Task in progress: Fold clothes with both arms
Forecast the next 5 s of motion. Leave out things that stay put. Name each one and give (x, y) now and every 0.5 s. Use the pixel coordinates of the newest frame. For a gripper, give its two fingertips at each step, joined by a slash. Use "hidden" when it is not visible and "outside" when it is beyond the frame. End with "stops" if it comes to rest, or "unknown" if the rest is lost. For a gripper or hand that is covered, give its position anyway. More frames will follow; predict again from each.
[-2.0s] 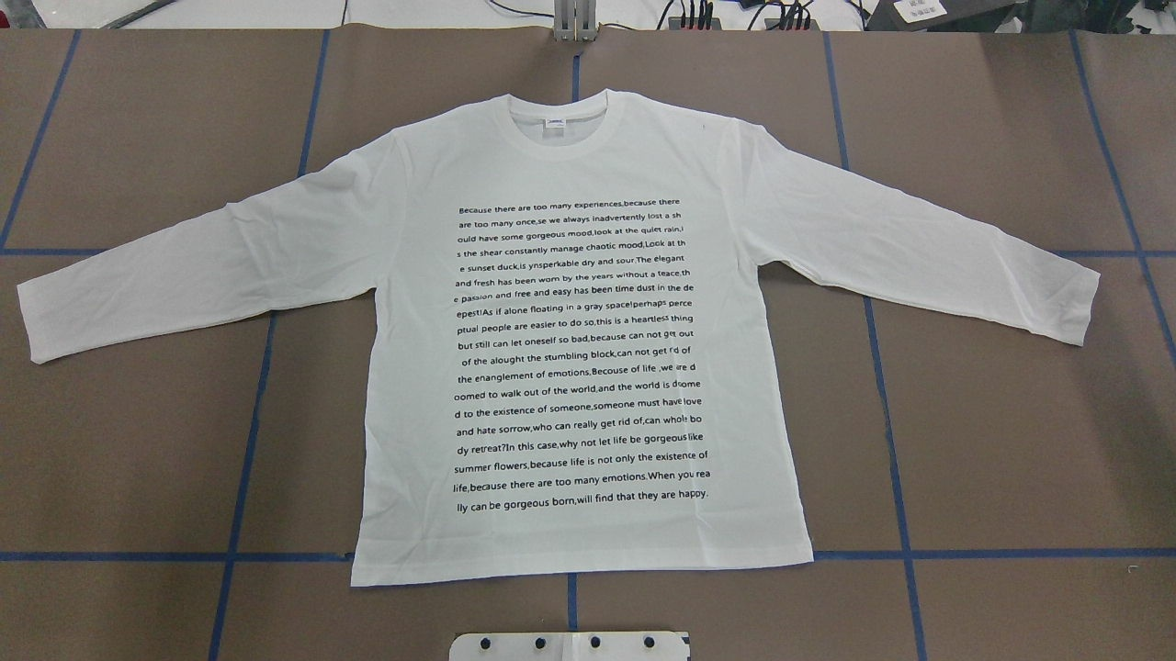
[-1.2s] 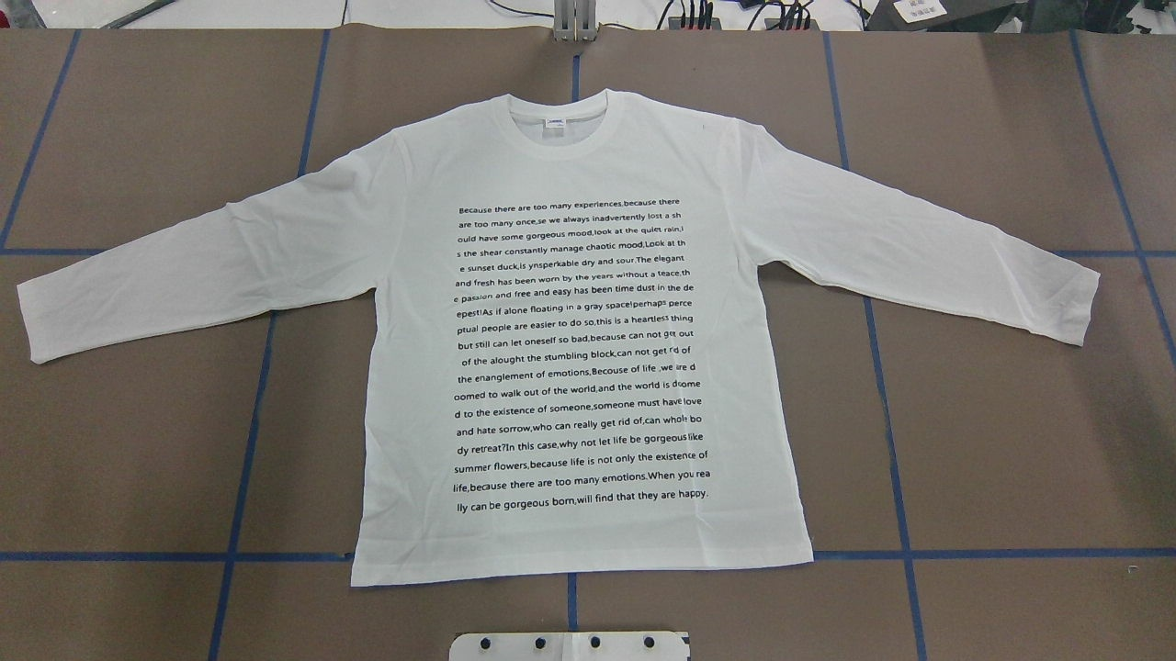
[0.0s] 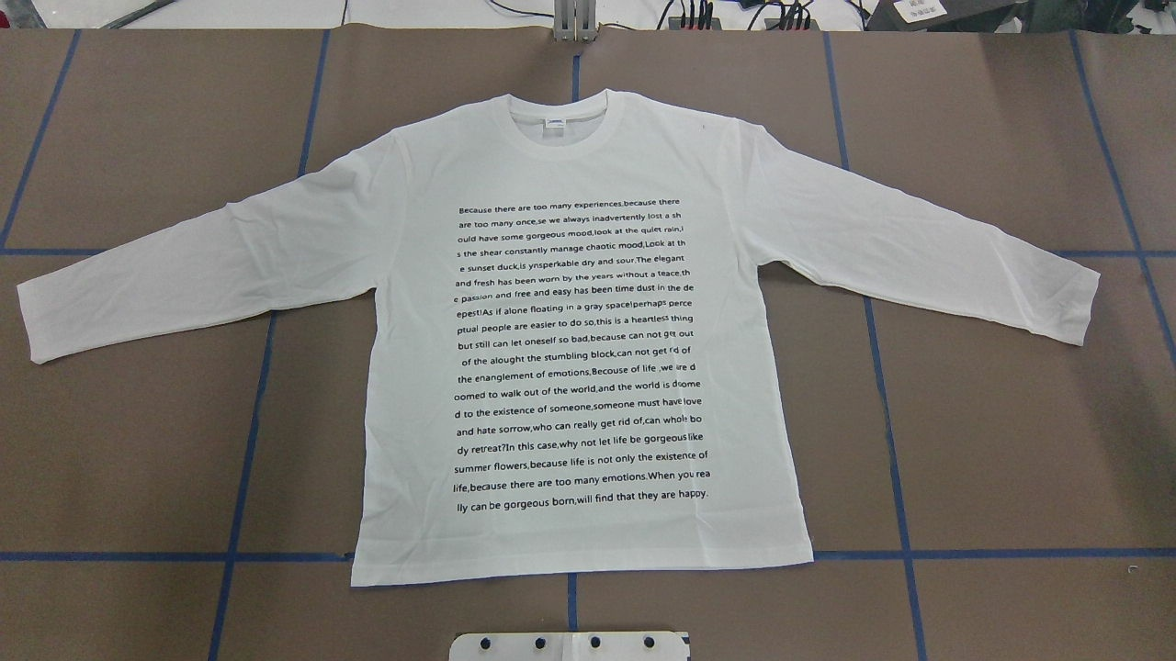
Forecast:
robot's right gripper: outside outside outside (1137, 262)/outside (1118, 256)/outside (1095, 248)/(1151, 251) (1073, 260)/(1126, 262) (1079, 258)/(1129, 263) (1082, 260)/(1128, 265) (1076, 267)/(1122, 273) (1072, 275)/(1114, 281)

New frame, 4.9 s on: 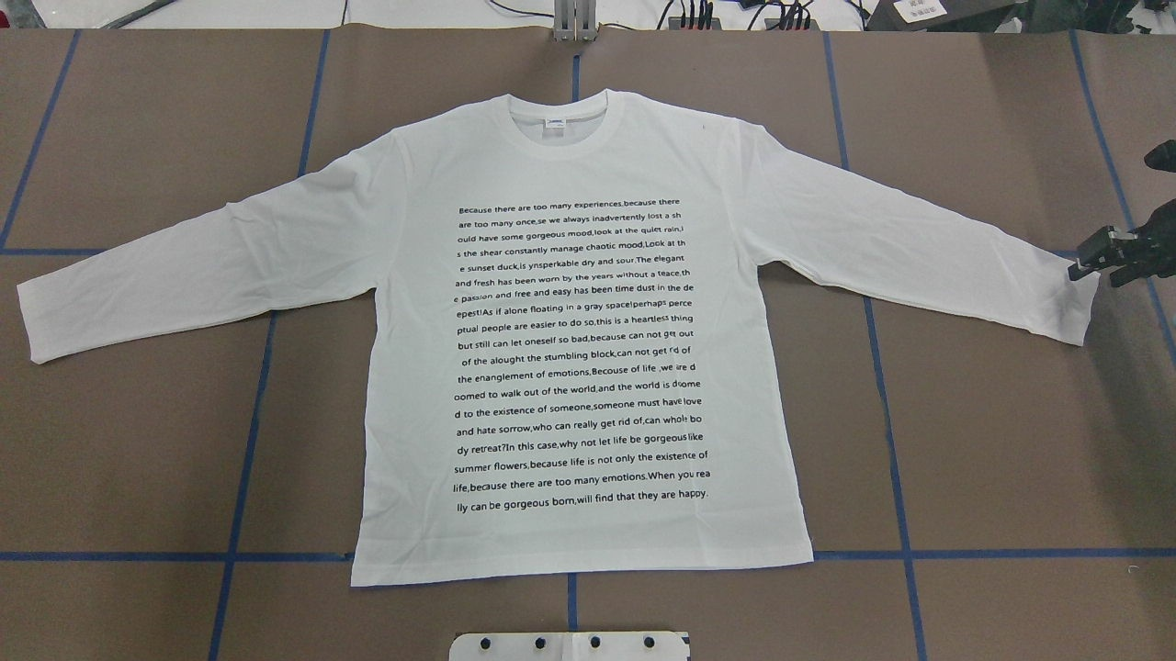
white long-sleeve printed shirt: (570, 325) (570, 325) (568, 325) (566, 323) (553, 327) (539, 330) (526, 334) stops
robot's right gripper: (1071, 274)/(1115, 280) (1082, 278)/(1091, 280) (1076, 271)/(1077, 271) (1038, 236)/(1039, 237) (891, 185)/(892, 186) (688, 155)/(689, 156) (494, 171)/(495, 172) (445, 207)/(447, 208) (416, 229)/(417, 230) (409, 226)/(410, 228) (401, 222)/(403, 223)

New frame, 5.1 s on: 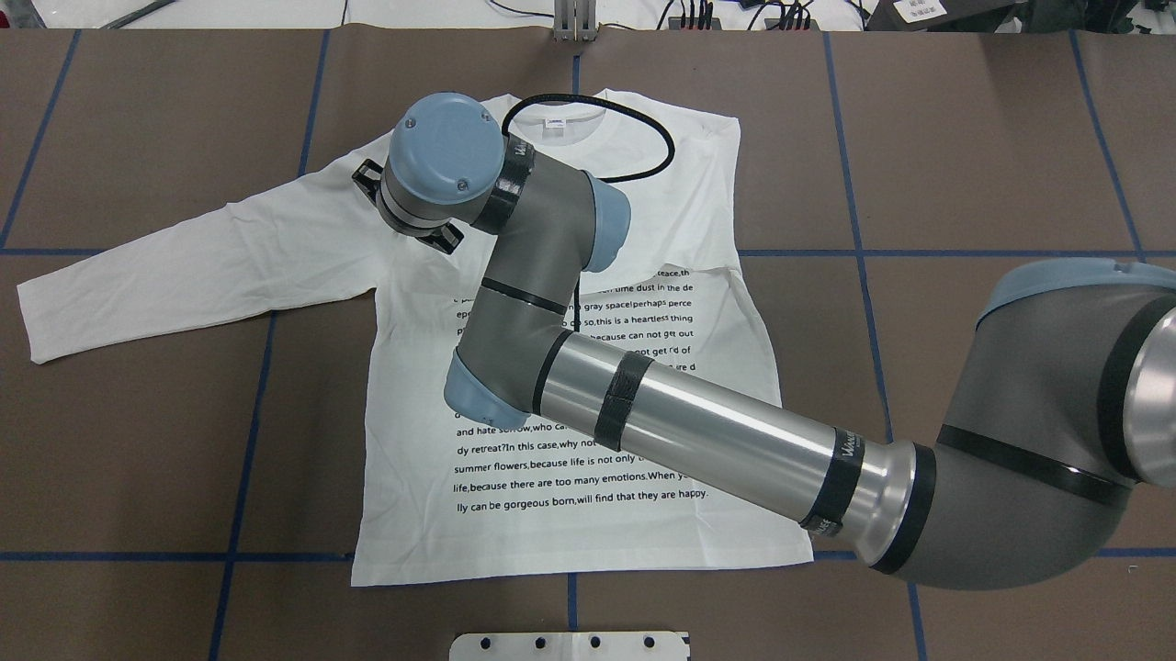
robot's left gripper: outside outside outside outside outside outside/(26, 271) (0, 273)/(54, 270) (6, 277)/(54, 274) (3, 285)/(51, 281) (6, 285)/(54, 282) (20, 300)/(68, 298)
robot's right gripper: (400, 223)/(401, 224) (386, 219)/(394, 225) (358, 197)/(410, 237) (412, 174)/(470, 227) (618, 169)/(670, 223) (744, 175)/(797, 228) (772, 190)/(825, 241) stops

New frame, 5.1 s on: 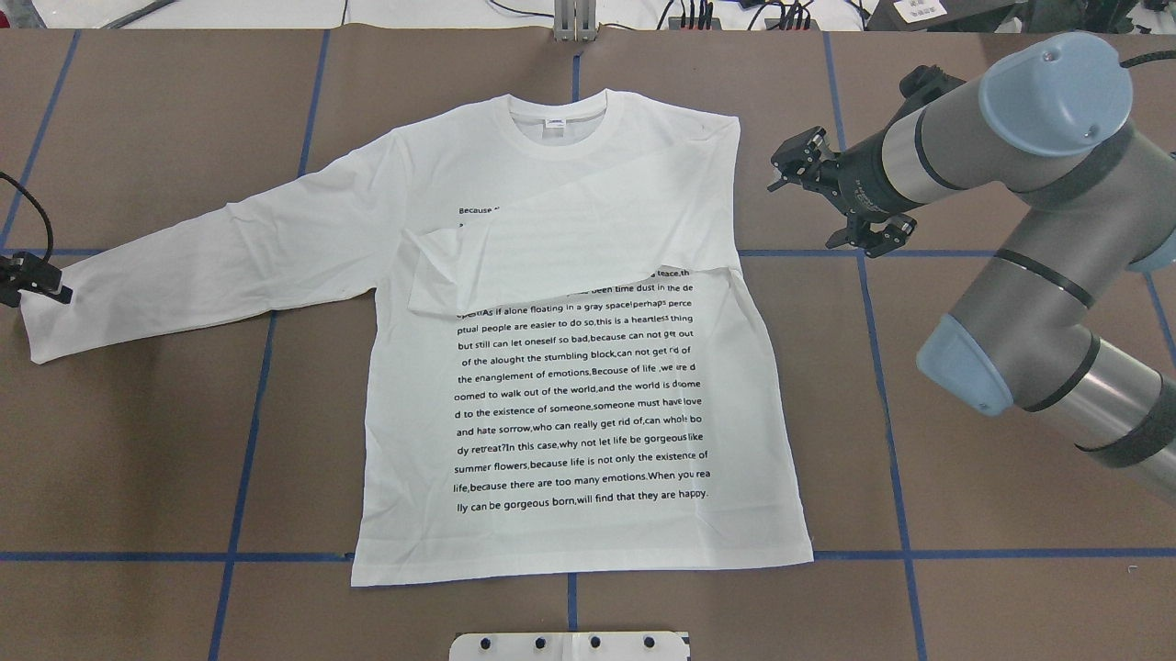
white long-sleeve printed shirt: (522, 336) (522, 336) (522, 336) (525, 336) (532, 336) (544, 339) (558, 343) (572, 347) stops
robot's left gripper: (20, 301)/(68, 299) (11, 304)/(60, 302) (23, 298)/(52, 297) (47, 282)/(48, 282) (111, 219)/(111, 218) (341, 215)/(342, 215) (507, 196)/(508, 196) (618, 154)/(618, 153) (671, 205)/(672, 204) (702, 238)/(703, 237) (712, 239)/(715, 237)
robot's right gripper: (774, 188)/(827, 239) (774, 184)/(827, 236) (774, 182)/(828, 234) (775, 183)/(828, 235) (782, 190)/(836, 240) (836, 212)/(895, 256) (899, 224)/(961, 264) (915, 229)/(978, 267) stops

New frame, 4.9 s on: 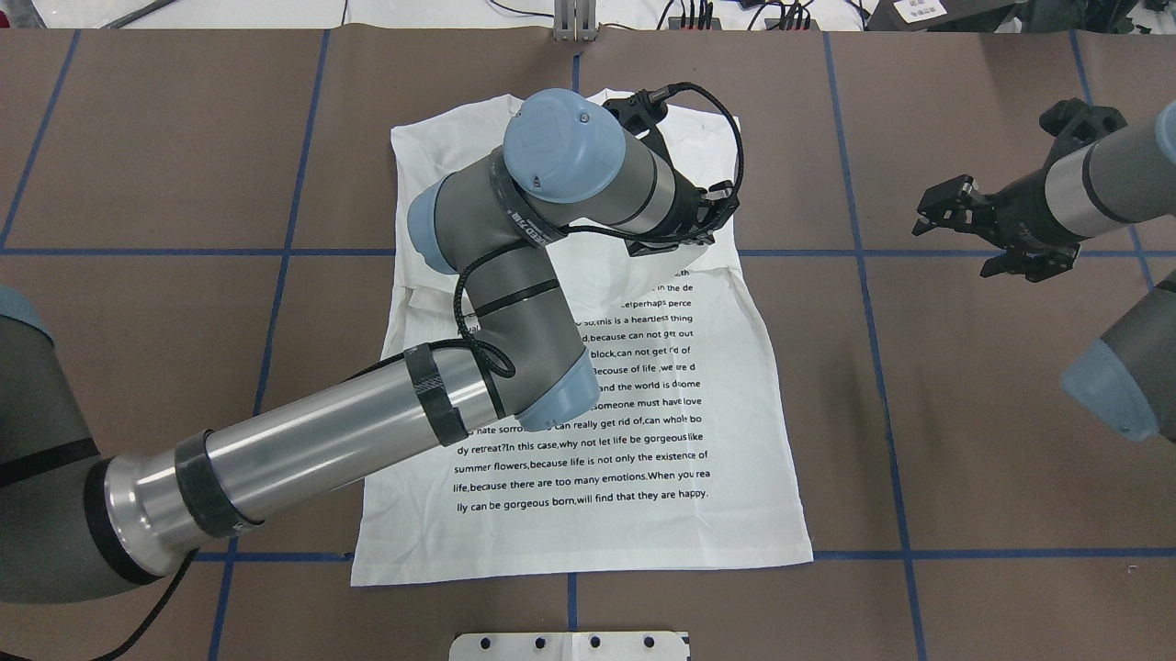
robot's left gripper: (707, 239)/(709, 238) (731, 258)/(752, 248) (739, 264)/(796, 237) (685, 271)/(743, 246) (507, 274)/(561, 262) (432, 273)/(484, 266) stops
robot's right gripper: (918, 230)/(981, 267) (919, 232)/(982, 268) (918, 231)/(981, 268) (869, 259)/(931, 300) (809, 382)/(874, 420) (790, 503)/(854, 544) (790, 530)/(848, 576) (772, 531)/(823, 576) (780, 531)/(824, 569) (787, 535)/(820, 564) (798, 549)/(800, 551)

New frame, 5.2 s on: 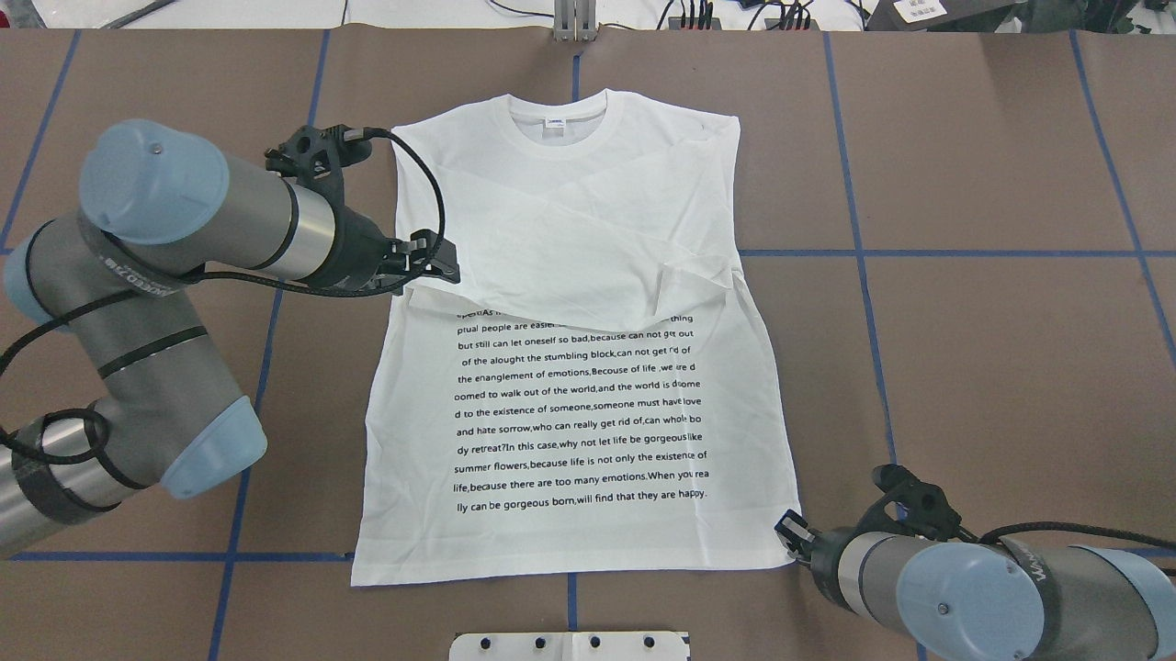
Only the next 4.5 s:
robot's left gripper: (405, 286)/(457, 276) (358, 395)/(410, 377) (360, 500)/(417, 478) (343, 526)/(410, 495) (326, 546)/(392, 512) (330, 561)/(388, 530) (339, 576)/(390, 548) (342, 588)/(390, 562) (350, 586)/(381, 569) (365, 578)/(366, 578)

